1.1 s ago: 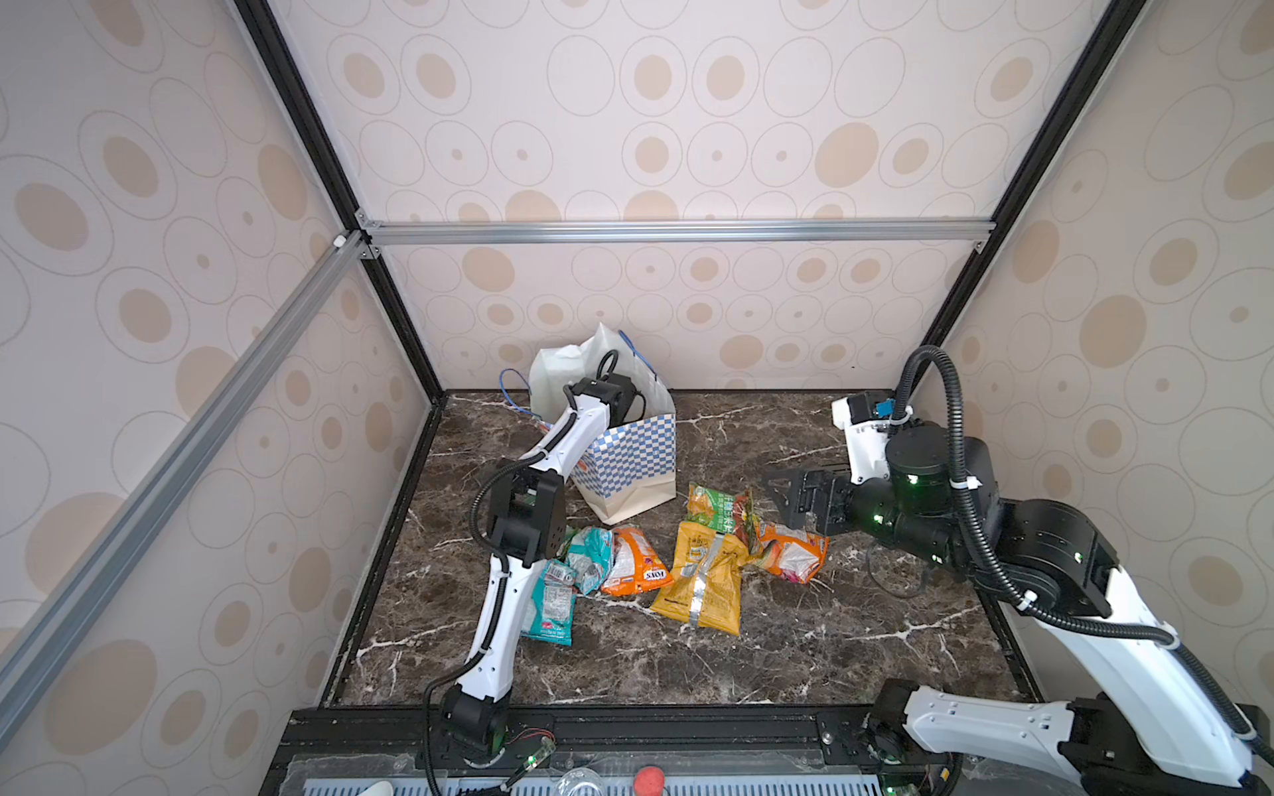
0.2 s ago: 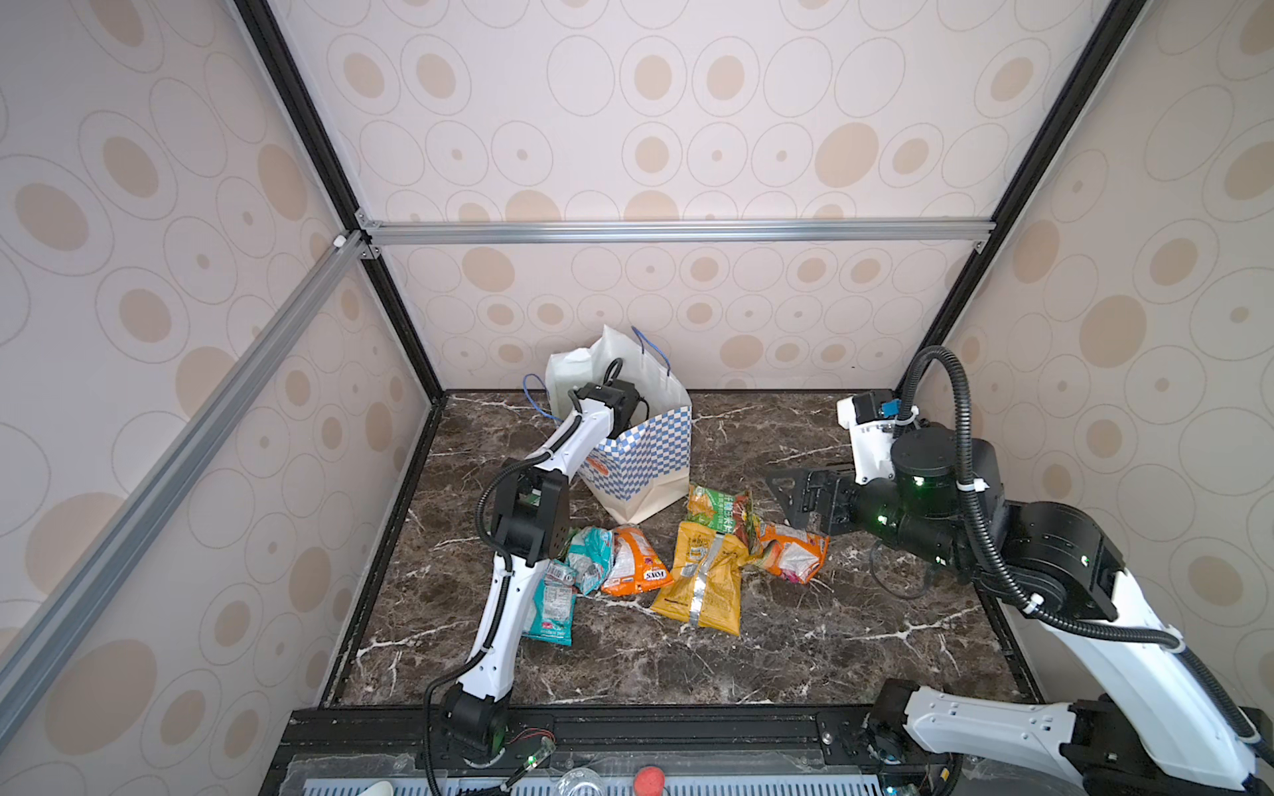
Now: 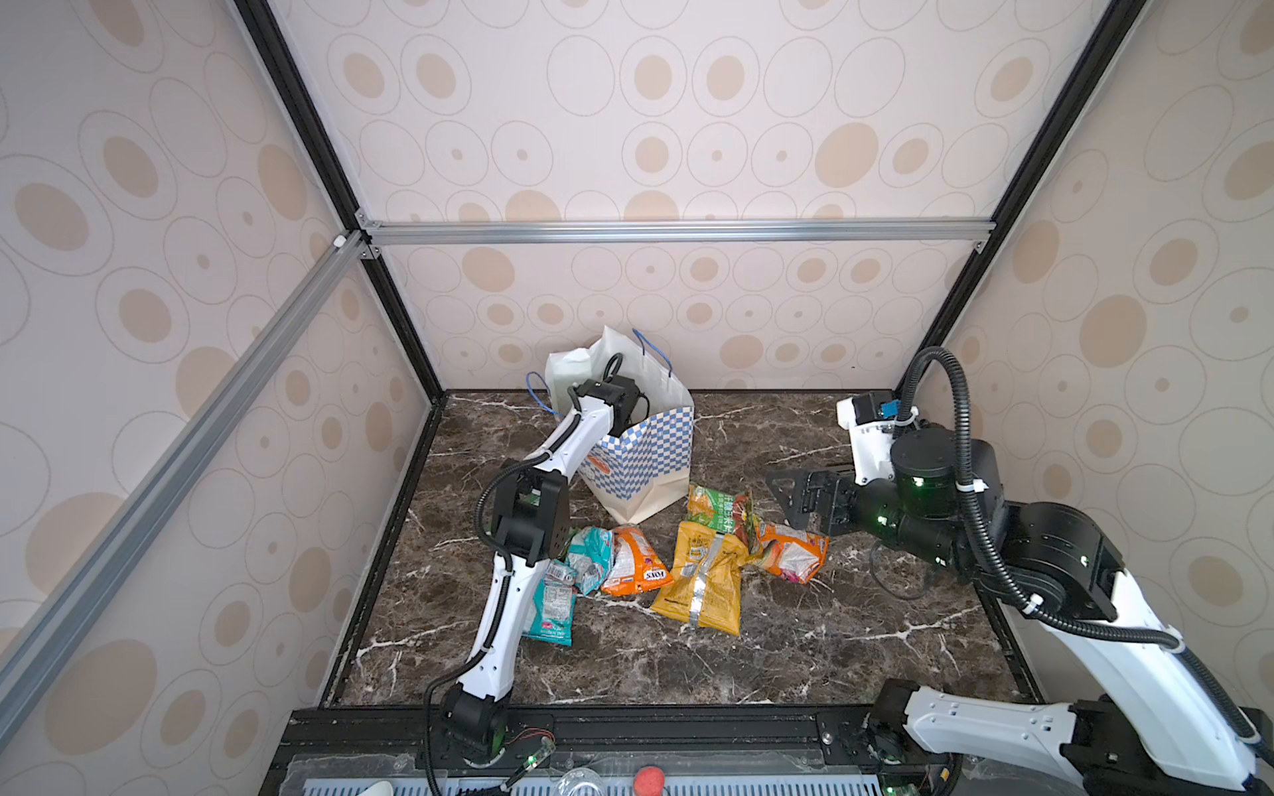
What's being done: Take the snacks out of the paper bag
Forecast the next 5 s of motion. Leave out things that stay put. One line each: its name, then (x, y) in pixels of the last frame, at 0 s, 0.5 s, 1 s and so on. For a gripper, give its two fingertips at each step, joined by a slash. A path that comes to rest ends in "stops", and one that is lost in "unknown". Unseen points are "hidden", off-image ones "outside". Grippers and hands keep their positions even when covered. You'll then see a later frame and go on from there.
orange multicoloured candy packet: hidden hidden (609, 388) (608, 362) (635, 343) (706, 333) (776, 324) (773, 391) (769, 458) (764, 470) (764, 470)
left gripper: (623, 450)/(643, 442) (621, 436)/(629, 432) (613, 392)/(621, 386) (612, 368)/(620, 362) (638, 353)/(644, 346) (705, 350)/(707, 341) (772, 346)/(770, 336) (779, 403)/(780, 394) (785, 460)/(790, 452) (802, 406)/(810, 368) (683, 450)/(687, 404)
right gripper: (784, 517)/(776, 480) (778, 517)/(770, 480) (776, 517)/(768, 480) (774, 517)/(767, 480) (783, 522)/(777, 484) (811, 532)/(804, 494) (838, 543)/(830, 503) (861, 553)/(854, 513) (883, 563)/(877, 522) (826, 543)/(826, 507) (784, 509)/(786, 474)

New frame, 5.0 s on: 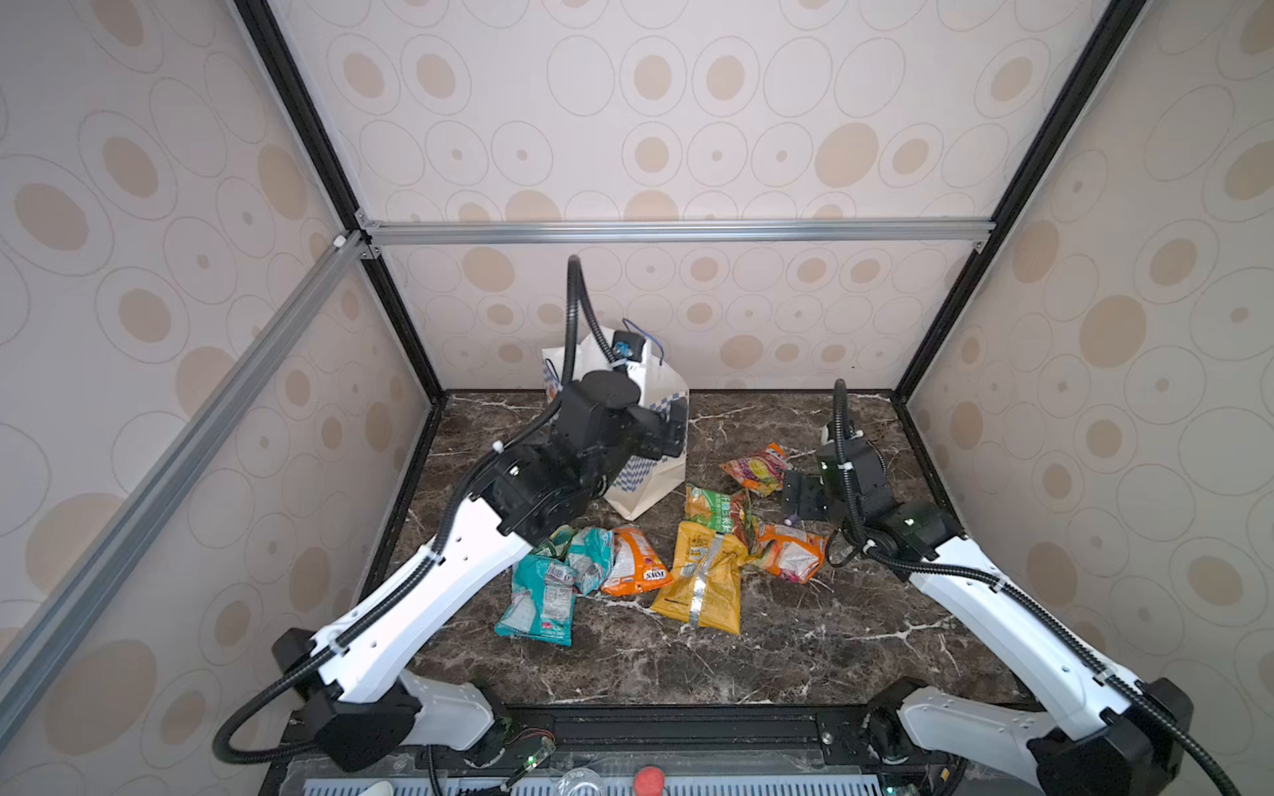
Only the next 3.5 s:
left gripper: (683, 450)/(687, 404) (512, 478)/(538, 474) (509, 509)/(535, 505) stops
right gripper: (784, 509)/(786, 474) (818, 521)/(822, 497) (812, 526)/(824, 505) stops

